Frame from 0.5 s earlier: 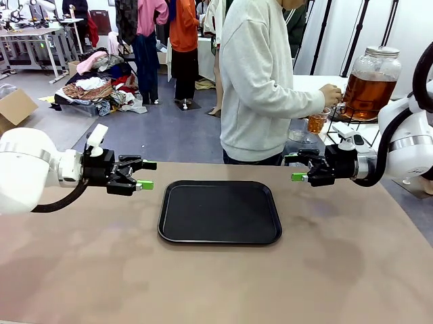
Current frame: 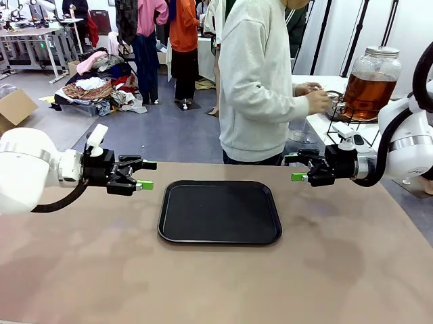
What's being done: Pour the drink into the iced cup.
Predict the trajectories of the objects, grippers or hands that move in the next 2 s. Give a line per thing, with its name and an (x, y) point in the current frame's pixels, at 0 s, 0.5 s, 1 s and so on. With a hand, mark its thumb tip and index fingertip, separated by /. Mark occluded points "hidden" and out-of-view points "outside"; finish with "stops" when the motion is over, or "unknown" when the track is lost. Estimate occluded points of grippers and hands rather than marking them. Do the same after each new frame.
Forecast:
clear cup of amber drink: (313, 97) (329, 89) (335, 92) (339, 93) (341, 92)
hand on the left: (327, 95)/(332, 100) (284, 144)/(279, 153) outside outside outside
hand on the right: (312, 90)/(322, 88) (331, 85)/(337, 82) (337, 88)/(342, 85) (334, 81)/(335, 79) (324, 67)/(319, 66)

